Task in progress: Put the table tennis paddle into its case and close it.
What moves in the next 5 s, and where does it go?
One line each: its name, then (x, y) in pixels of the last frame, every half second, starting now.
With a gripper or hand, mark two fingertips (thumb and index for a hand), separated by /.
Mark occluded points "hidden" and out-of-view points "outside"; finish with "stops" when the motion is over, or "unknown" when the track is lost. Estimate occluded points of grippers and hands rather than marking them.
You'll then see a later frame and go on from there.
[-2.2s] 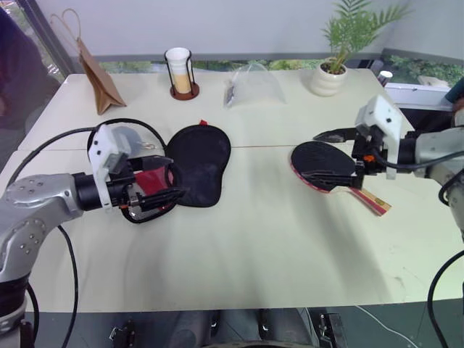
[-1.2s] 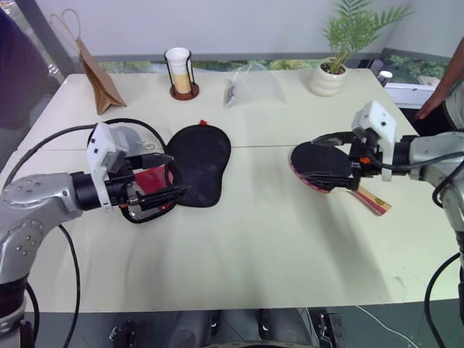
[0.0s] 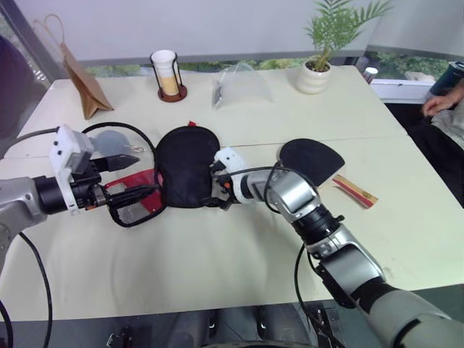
table tennis paddle: (320, 169) (312, 168) (322, 171) (324, 171) (324, 170) (325, 170) (327, 170) (329, 165) (285, 155) (262, 163) (256, 171)
black and red paddle case: (151, 171) (143, 175) (167, 182) (190, 189) (212, 196) (225, 200) stops
blue-grey plush zipper charm: (111, 145) (105, 149) (134, 152) (153, 159) (168, 168) (178, 173) stops
left gripper: (140, 159)/(161, 186) (139, 164)/(160, 192) (137, 164)/(157, 192) (144, 165)/(162, 193) (153, 167)/(170, 195) (163, 166)/(178, 194) (172, 163)/(186, 192) (173, 164)/(187, 193) (183, 162)/(195, 192) (185, 162)/(196, 192) (185, 167)/(196, 196)
right gripper: (204, 174)/(200, 201) (193, 180)/(191, 193) (229, 186)/(228, 191) (258, 182)/(254, 193) (283, 176)/(277, 194) (321, 174)/(309, 196) (365, 178)/(347, 198) (361, 180)/(349, 191) (313, 176)/(304, 183) (284, 188)/(281, 196) (275, 192)/(275, 203)
human hand on the right: (428, 106)/(423, 115) (449, 138)/(439, 144) (456, 144)/(442, 150) (459, 145)/(443, 151) (459, 143)/(444, 149) (457, 142)/(442, 148) (453, 139)/(438, 144) (456, 137)/(441, 142) (459, 138)/(443, 143) (457, 137)/(441, 142) (453, 134)/(438, 140)

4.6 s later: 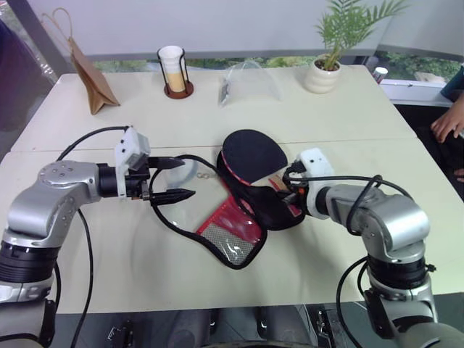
table tennis paddle: (260, 166) (255, 172) (255, 174) (255, 174) (255, 174) (258, 175) (261, 175) (260, 175) (257, 175) (258, 178) (264, 196)
black and red paddle case: (228, 200) (226, 200) (225, 200) (225, 200) (228, 198) (244, 191) (263, 184) (262, 184) (260, 183) (261, 186) (266, 206)
blue-grey plush zipper charm: (181, 173) (179, 173) (178, 173) (178, 173) (178, 172) (181, 171) (185, 170) (183, 170) (181, 171) (182, 173) (192, 177)
left gripper: (186, 162)/(196, 192) (184, 168)/(196, 197) (153, 164)/(166, 192) (122, 179)/(133, 207) (175, 187)/(182, 217) (215, 176)/(222, 201) (246, 161)/(254, 181) (217, 151)/(228, 179) (199, 153)/(211, 185) (197, 156)/(208, 189) (198, 159)/(210, 191)
right gripper: (280, 191)/(278, 199) (274, 193)/(274, 204) (278, 168)/(263, 191) (289, 145)/(277, 179) (303, 133)/(291, 169) (316, 142)/(301, 172) (329, 155)/(311, 178) (305, 179)/(291, 195) (289, 188)/(281, 197) (285, 193)/(280, 199) (295, 210)/(287, 219)
human hand on the right: (456, 136)/(441, 142) (452, 134)/(437, 140) (453, 134)/(438, 140) (447, 127)/(433, 131) (443, 125)/(429, 128) (450, 130)/(435, 135) (459, 138)/(443, 144) (456, 137)/(441, 143) (452, 136)/(438, 141) (451, 135)/(436, 141) (455, 138)/(440, 144)

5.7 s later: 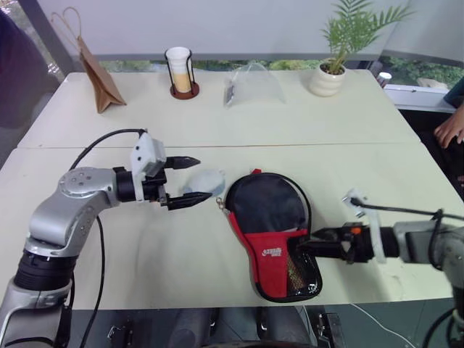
blue-grey plush zipper charm: (205, 183) (203, 184) (202, 184) (202, 183) (212, 172) (257, 141) (304, 148) (320, 175) (317, 168) (315, 166) (315, 165)
left gripper: (201, 162)/(212, 194) (194, 164)/(204, 195) (190, 166)/(198, 196) (205, 172)/(210, 195) (214, 168)/(214, 173) (259, 138)/(259, 144) (304, 146)/(305, 152) (302, 145)/(318, 170) (246, 137)/(254, 163) (257, 190)/(256, 220) (268, 203)/(266, 233)
right gripper: (310, 234)/(296, 247) (291, 207)/(281, 227) (251, 190)/(245, 219) (246, 190)/(241, 220) (251, 191)/(245, 220) (246, 196)/(241, 223) (241, 207)/(237, 233) (239, 207)/(235, 233) (255, 196)/(245, 223) (307, 137)/(286, 162) (316, 154)/(299, 170)

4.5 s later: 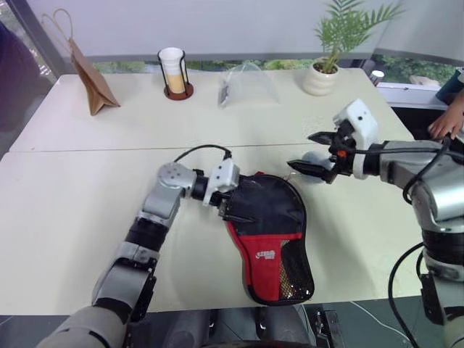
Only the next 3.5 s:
table tennis paddle: (268, 223) (268, 223) (268, 223) (271, 225) (271, 225) (274, 227) stops
blue-grey plush zipper charm: (315, 166) (315, 165) (313, 165) (323, 187) (345, 220) (350, 270) (347, 294) (361, 319)
left gripper: (257, 190)/(256, 220) (268, 203)/(266, 233) (269, 201)/(268, 231) (272, 202)/(270, 231) (272, 202)/(270, 231) (274, 199)/(272, 229) stops
right gripper: (307, 137)/(286, 162) (316, 154)/(299, 170) (308, 163)/(302, 167) (319, 186)/(314, 191) (341, 217)/(336, 223) (345, 270)/(339, 277) (347, 298)/(341, 304) (364, 325)/(359, 333)
human hand on the right: (453, 138)/(438, 143) (453, 137)/(438, 143) (454, 138)/(439, 144) (461, 144)/(446, 149) (462, 145)/(447, 150) (463, 148)/(451, 155) stops

